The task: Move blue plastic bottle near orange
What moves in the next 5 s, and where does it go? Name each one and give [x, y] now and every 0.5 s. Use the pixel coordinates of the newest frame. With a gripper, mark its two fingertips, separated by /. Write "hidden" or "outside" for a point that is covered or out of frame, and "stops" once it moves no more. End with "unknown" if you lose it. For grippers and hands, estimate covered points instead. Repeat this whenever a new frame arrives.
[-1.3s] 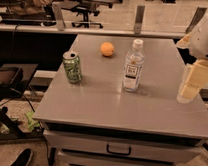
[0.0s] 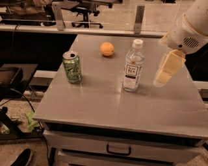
clear plastic tea bottle: [134, 66] [134, 66] [134, 66] [133, 66] [132, 63] [130, 58] [128, 54] [121, 47] [116, 43] [114, 42] [113, 42]
robot gripper: [158, 85]/[157, 77] [148, 82]/[148, 73] [139, 82]/[139, 72] [132, 81]/[133, 71] [129, 76]/[130, 67] [126, 68]/[127, 62] [123, 61]/[125, 56] [116, 53]/[118, 48] [110, 48]/[112, 43] [109, 47]/[110, 42] [107, 47]/[109, 42]

